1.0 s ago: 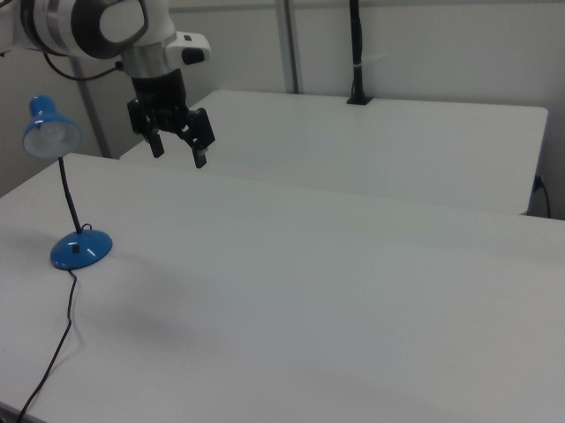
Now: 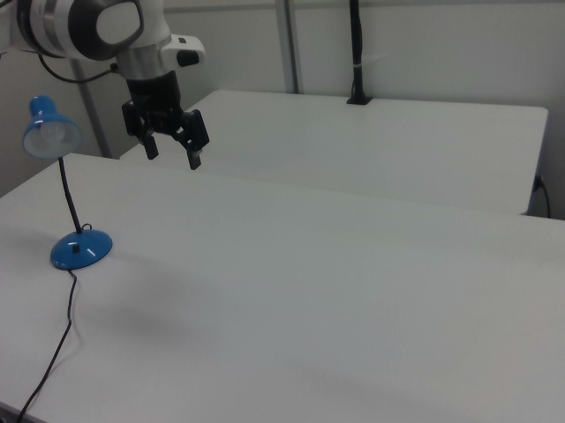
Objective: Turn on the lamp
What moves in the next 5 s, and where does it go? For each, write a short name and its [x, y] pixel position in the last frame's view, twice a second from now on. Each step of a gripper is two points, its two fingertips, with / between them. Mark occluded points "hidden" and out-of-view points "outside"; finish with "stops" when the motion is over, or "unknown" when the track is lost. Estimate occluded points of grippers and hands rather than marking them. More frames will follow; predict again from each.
gripper: [195, 167]/[157, 159] [192, 174]/[149, 168] [148, 200]/[112, 199] [93, 214]/[92, 214] [77, 228]/[77, 228] [75, 238]/[75, 238] [77, 242]/[77, 241] [73, 247]/[73, 247] [74, 244]/[74, 244] [70, 250]/[70, 250] [96, 253]/[90, 247]

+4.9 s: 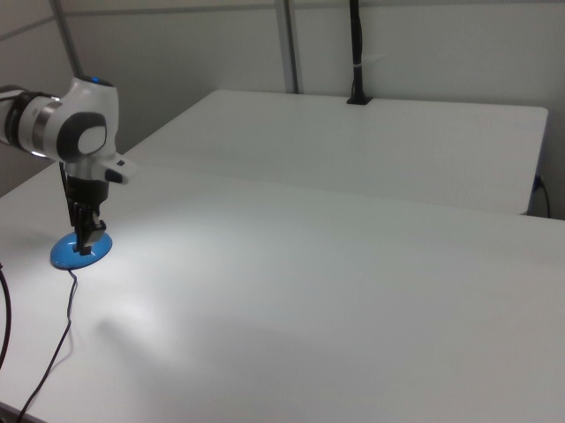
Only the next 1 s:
gripper: [84, 254]/[82, 251] [148, 214]/[115, 199] [189, 186]/[148, 174]

